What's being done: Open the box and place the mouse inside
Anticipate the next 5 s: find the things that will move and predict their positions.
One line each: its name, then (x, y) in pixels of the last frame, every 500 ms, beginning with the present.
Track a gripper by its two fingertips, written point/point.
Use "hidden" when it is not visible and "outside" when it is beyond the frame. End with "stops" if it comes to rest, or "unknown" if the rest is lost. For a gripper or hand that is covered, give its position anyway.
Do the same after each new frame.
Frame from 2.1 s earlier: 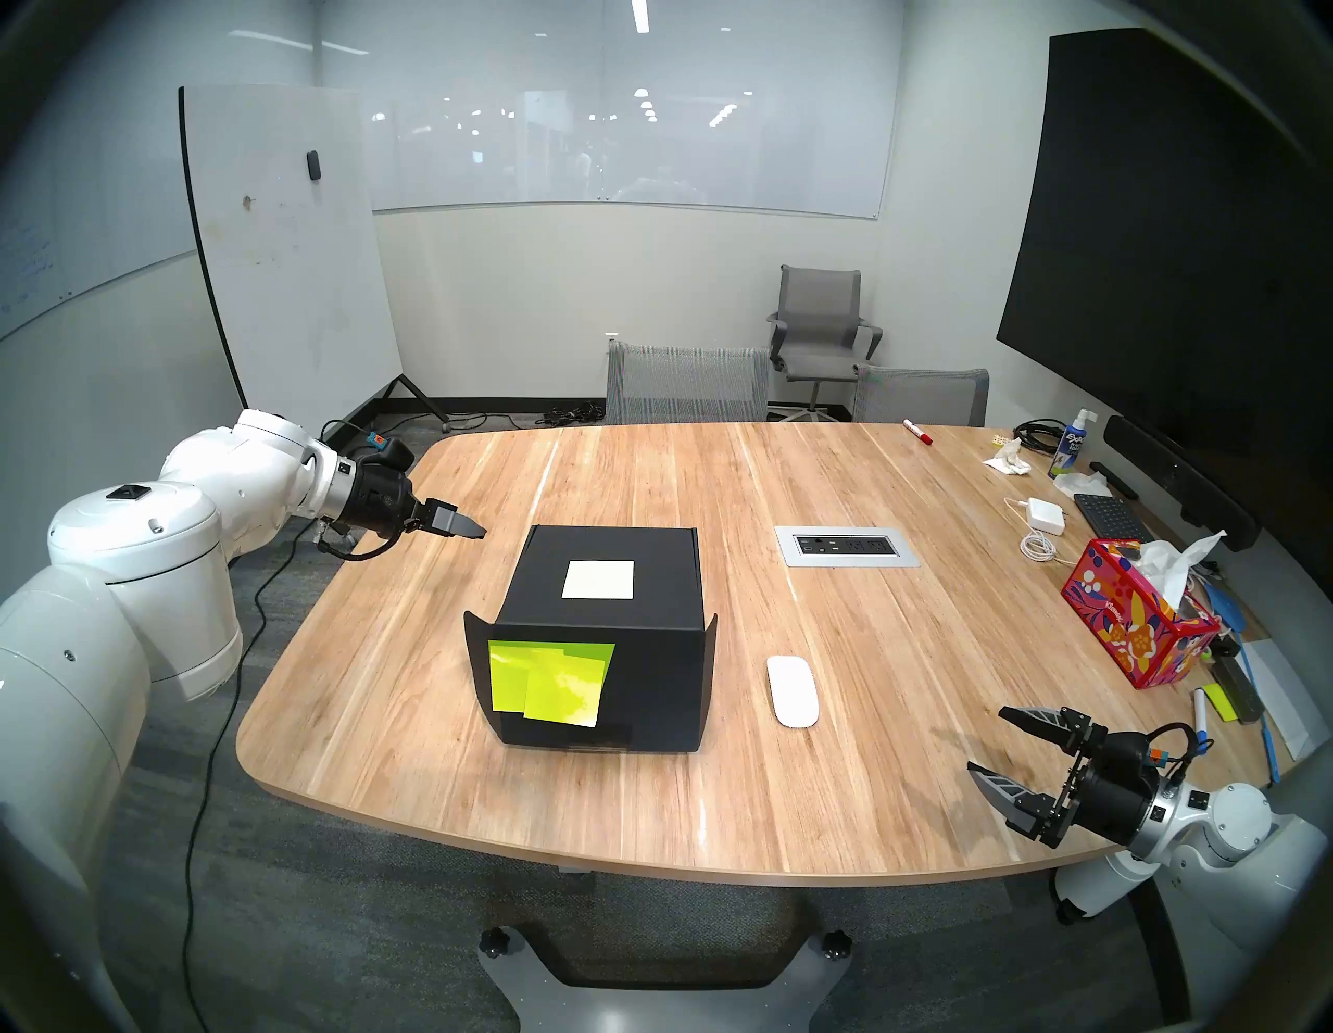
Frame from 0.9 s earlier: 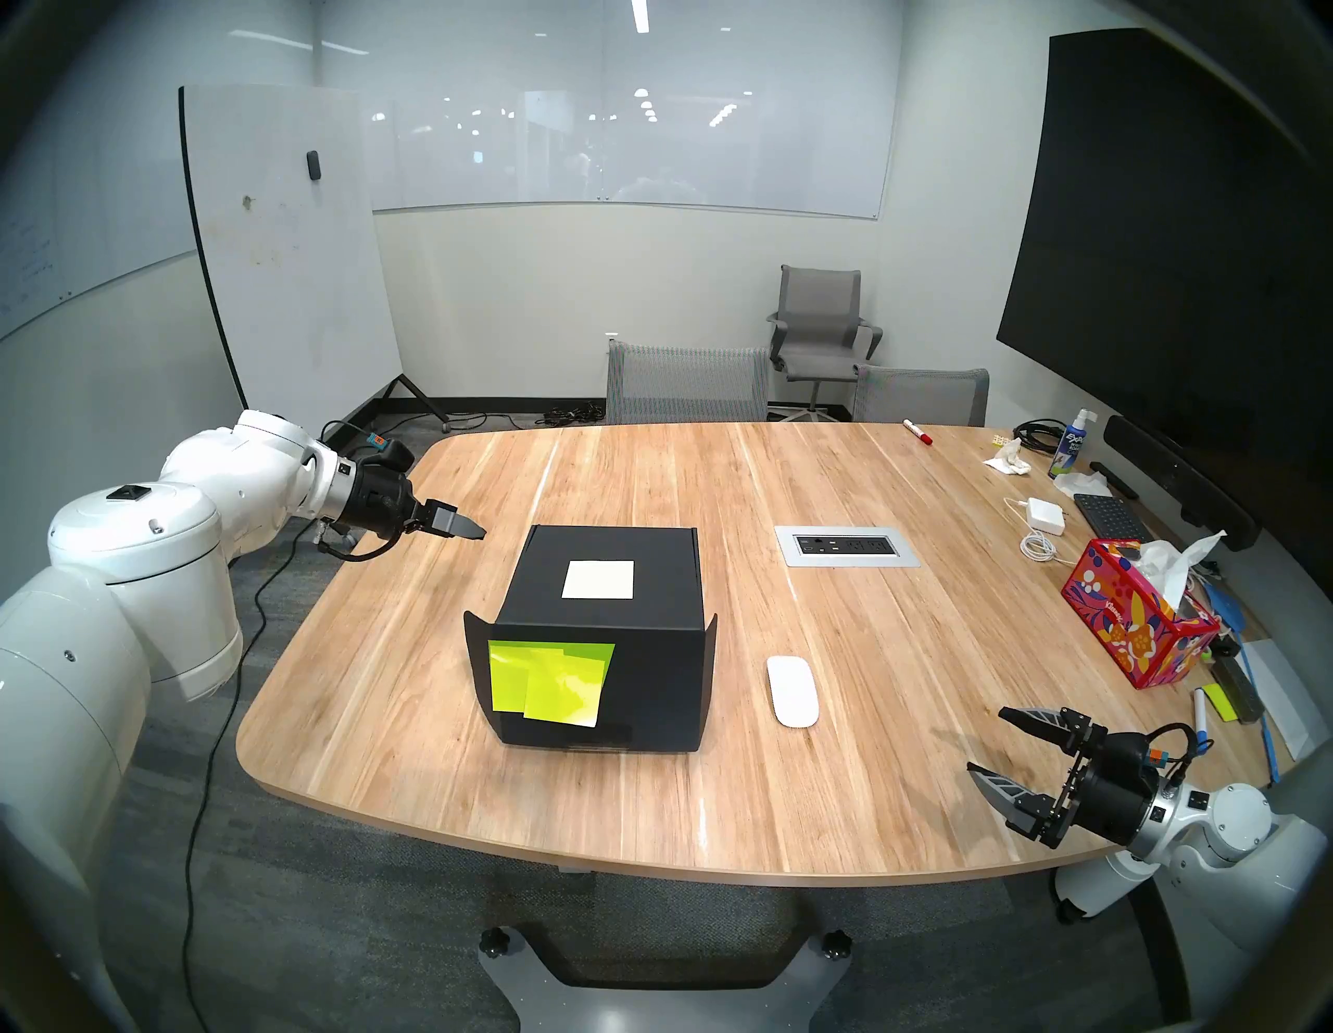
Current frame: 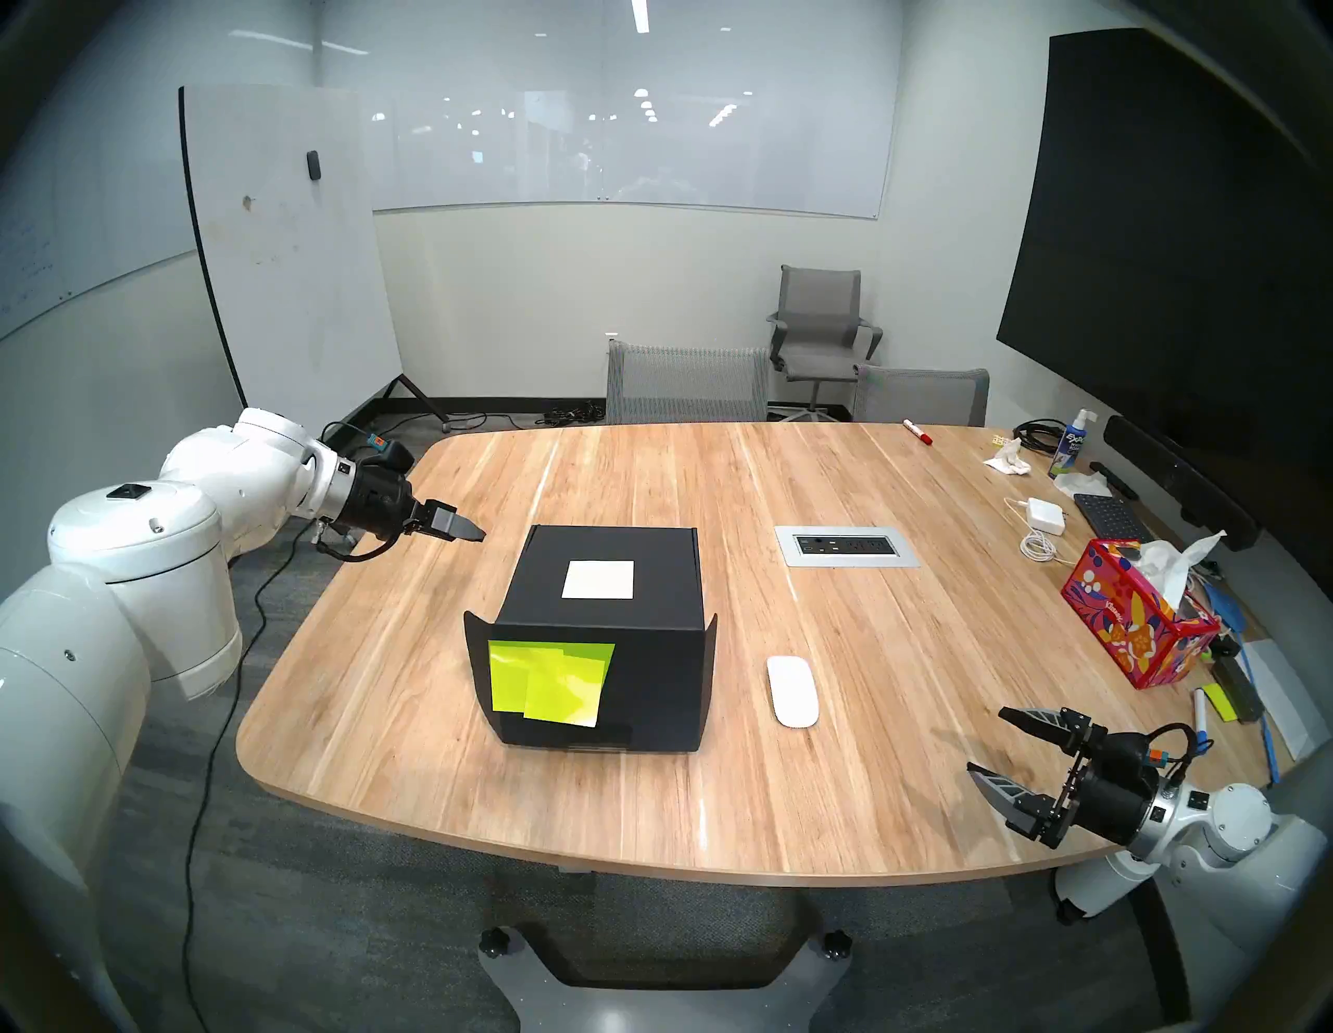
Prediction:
robot's left gripper: (458, 532)/(483, 533) (432, 530)/(458, 528) (374, 539)/(400, 540) (323, 561)/(346, 565) (306, 574)/(324, 579) (326, 603)/(337, 609) (333, 626)/(338, 634) (336, 657)/(334, 670) (346, 681)/(338, 699) (374, 694)/(379, 712) (385, 682)/(395, 698)

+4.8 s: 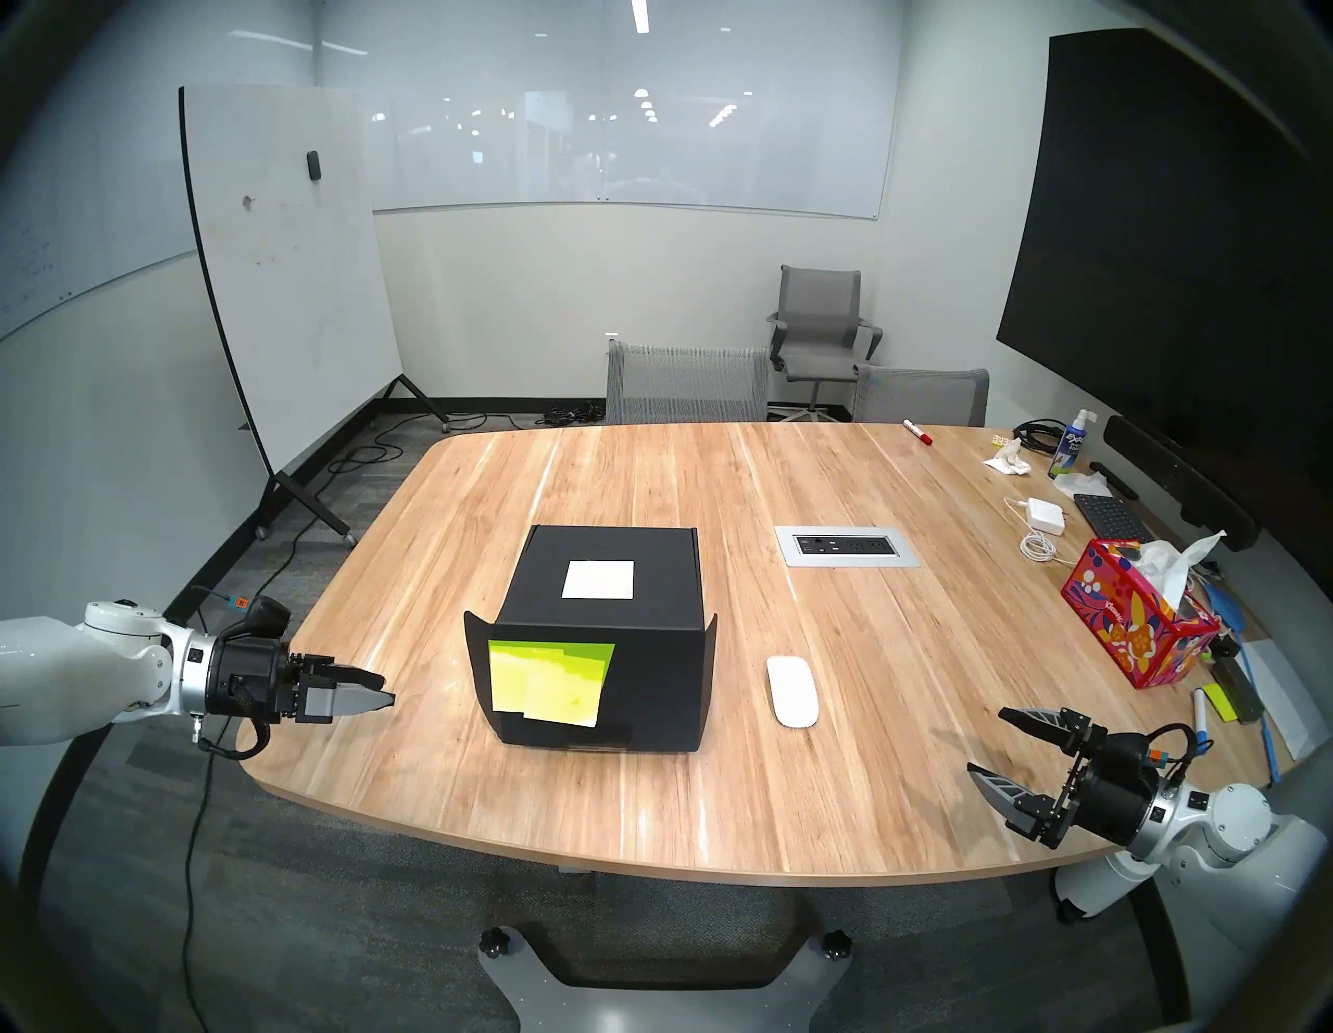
robot's left gripper: (386, 680)/(395, 695) (381, 681)/(388, 702) (394, 695)/(398, 722) (418, 702)/(421, 728) (442, 702)/(447, 726) (450, 705)/(454, 729) (461, 689)/(469, 712) (470, 674)/(480, 693) (467, 676)/(476, 694) (474, 682)/(483, 701) (475, 686)/(484, 705)

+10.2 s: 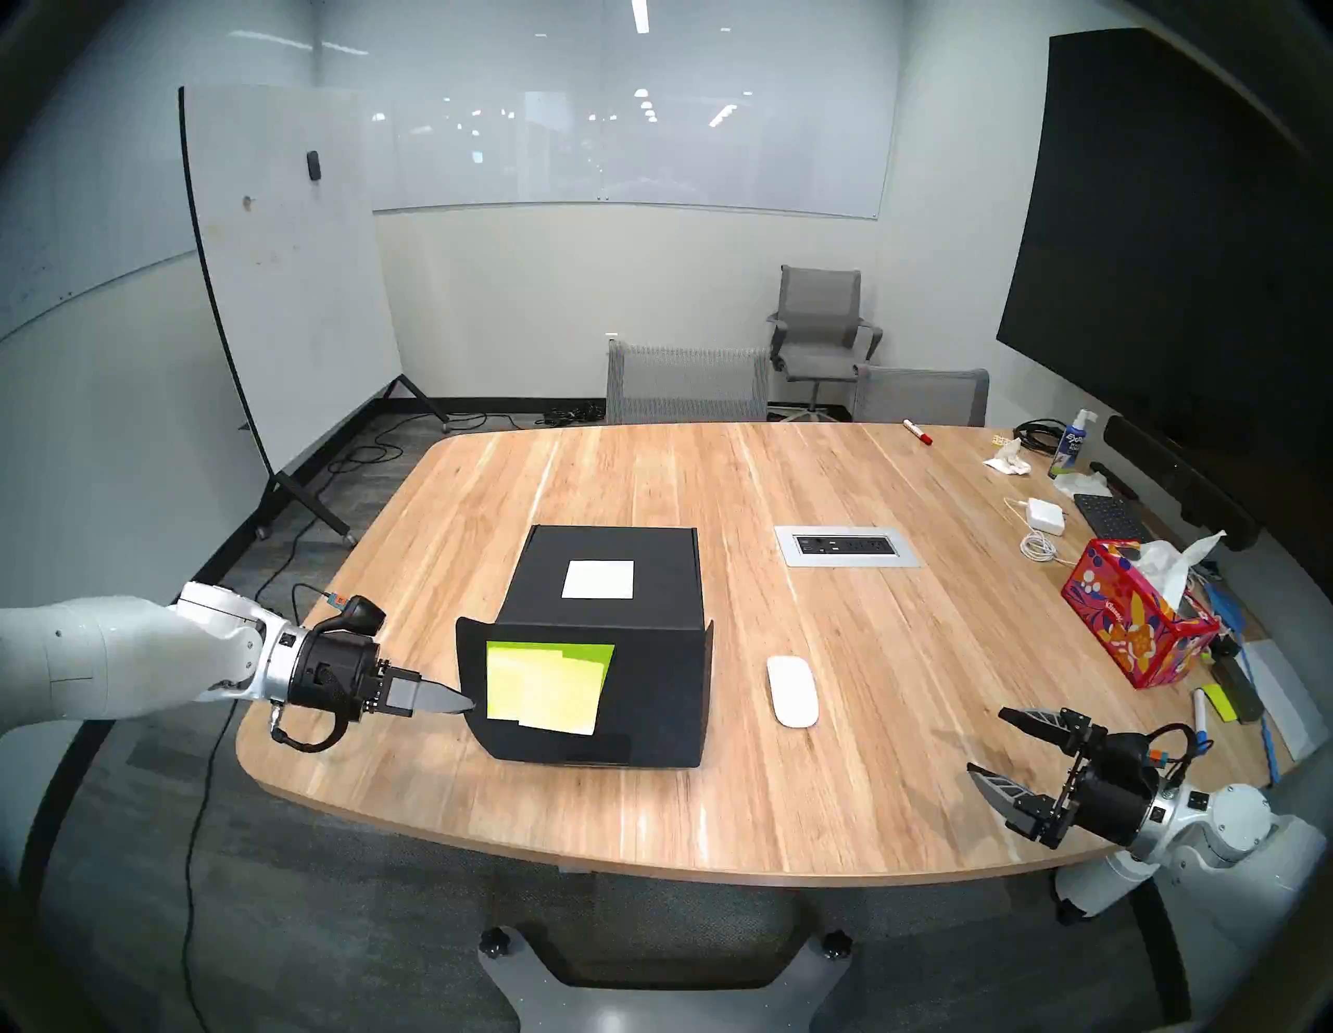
black cardboard box: (594, 650) (595, 649) (595, 649) (590, 658) (569, 667) (560, 670) (557, 671) (559, 657) (563, 635) (578, 623) (604, 609)
robot's left gripper: (467, 697)/(475, 701) (465, 699)/(472, 702) (463, 699)/(464, 700) (458, 705)/(458, 705) (418, 702)/(419, 701) (405, 689)/(406, 688) (401, 686)/(402, 686) (402, 669)/(403, 669) (412, 641)/(412, 640) (425, 613)/(426, 612) (444, 589)/(444, 588)

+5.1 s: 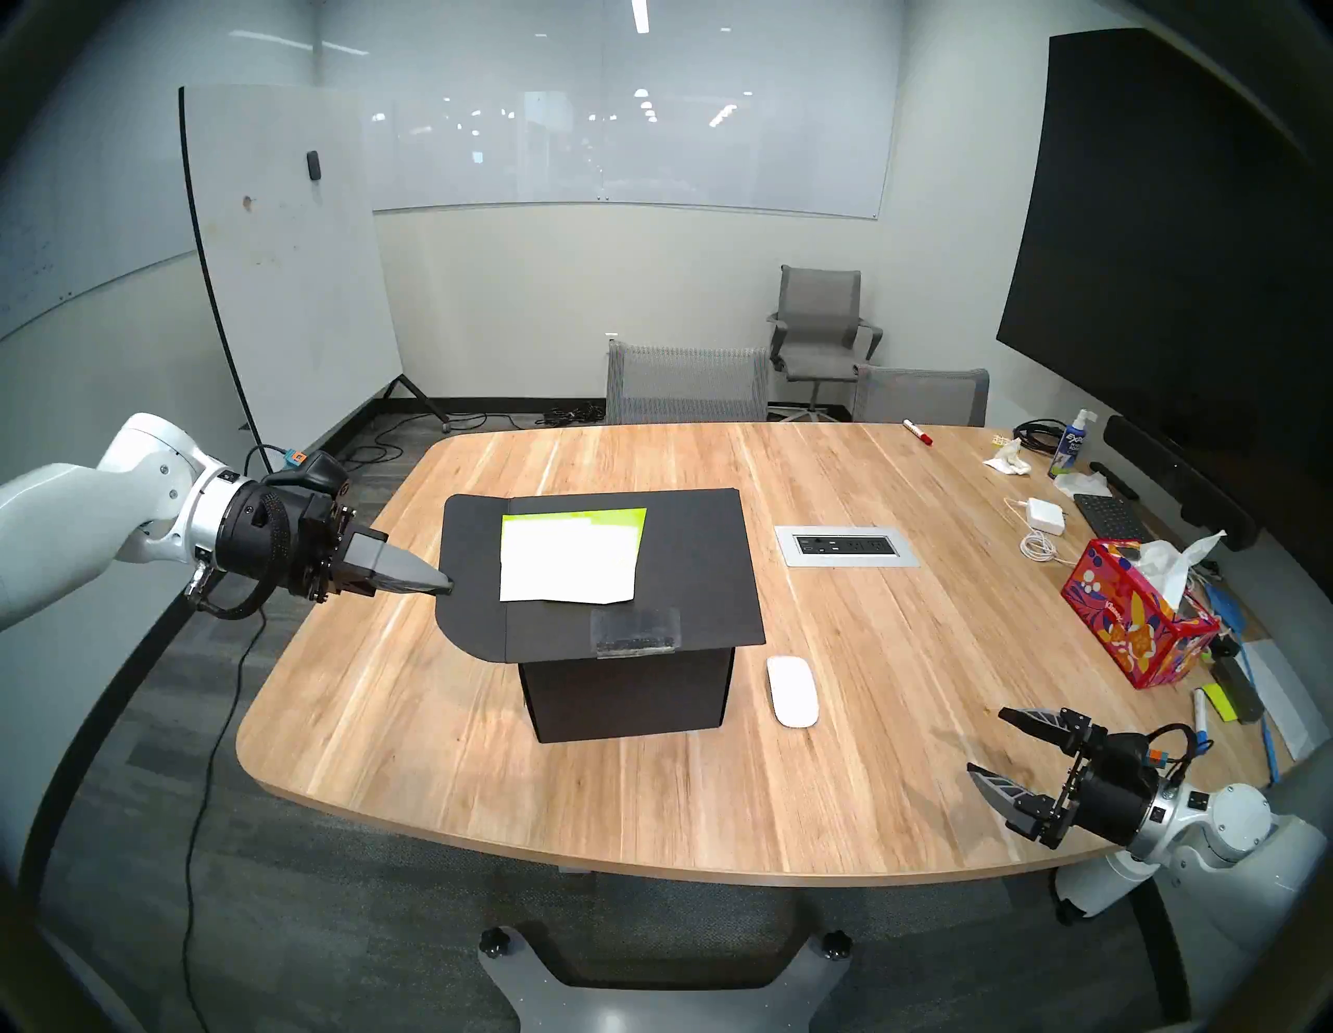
black cardboard box: (610, 606) (625, 590) (640, 574) (655, 562) (667, 552) (669, 553) (671, 549) (674, 545) (678, 539) stops
robot's left gripper: (449, 584)/(449, 583) (468, 561)/(468, 559) (498, 521)/(498, 519) (524, 497)/(524, 495) (534, 490)/(535, 488) (535, 491)/(536, 489) (535, 482)/(536, 480) (541, 472)/(542, 470) (552, 445)/(553, 442) (540, 403)/(541, 400) (540, 358)/(541, 356)

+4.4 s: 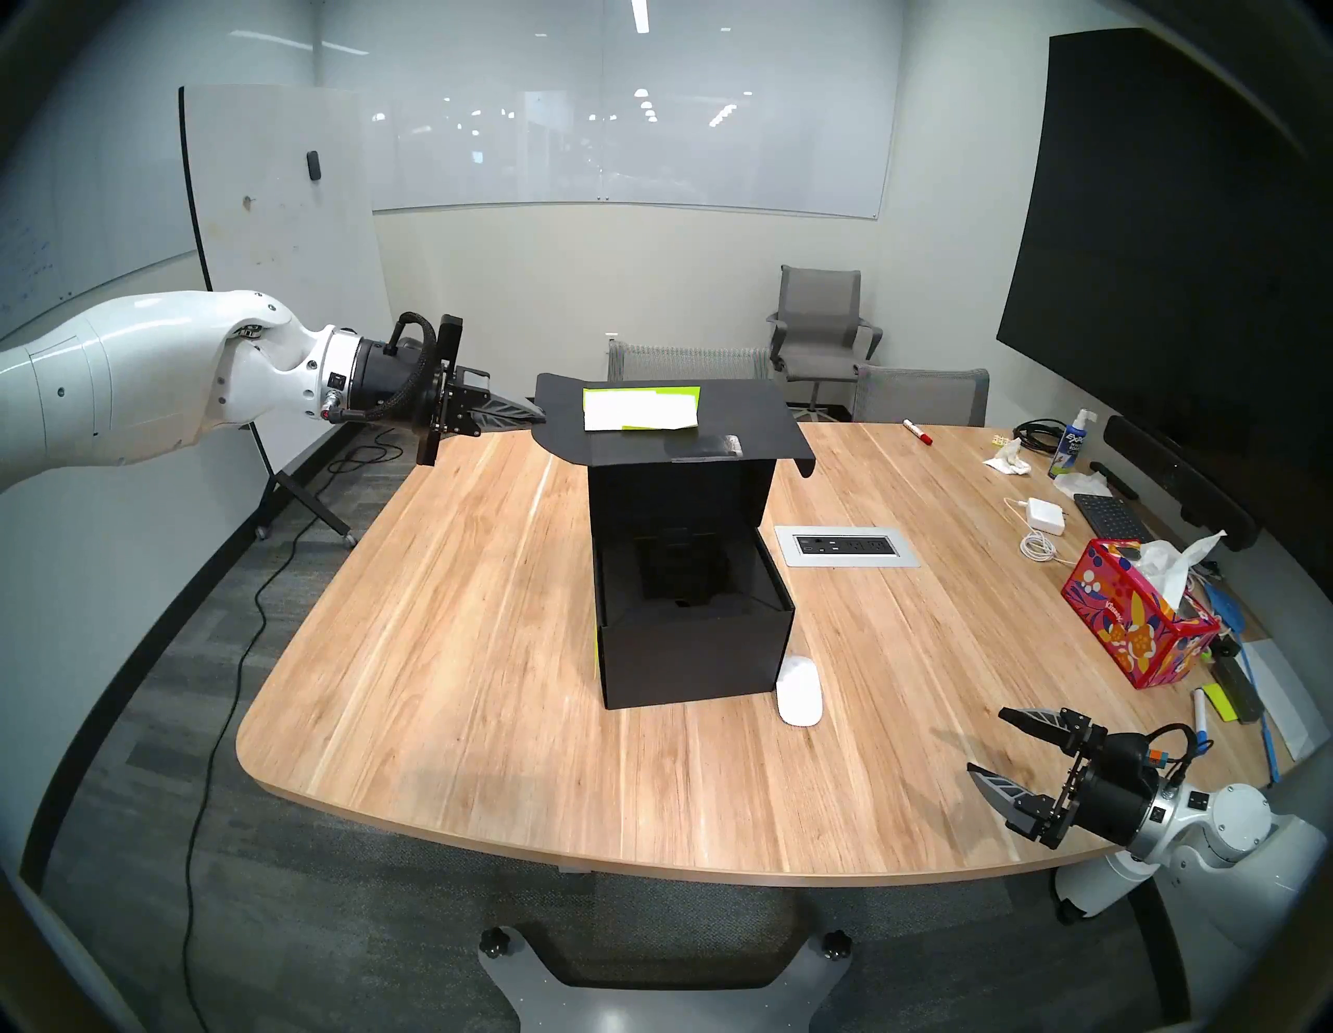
black cardboard box: (681, 535) (681, 533) (681, 531) (682, 529) (683, 527) (685, 524) (685, 518) (685, 545) (685, 585) stops
robot's left gripper: (541, 416)/(542, 414) (538, 360)/(539, 358) (548, 361)/(549, 359) (556, 371)/(557, 369) (563, 379)/(564, 377) (561, 414)/(582, 377) (552, 418)/(581, 365) (538, 420)/(565, 368) (542, 430)/(569, 378) (515, 458)/(542, 406) (464, 519)/(496, 473)

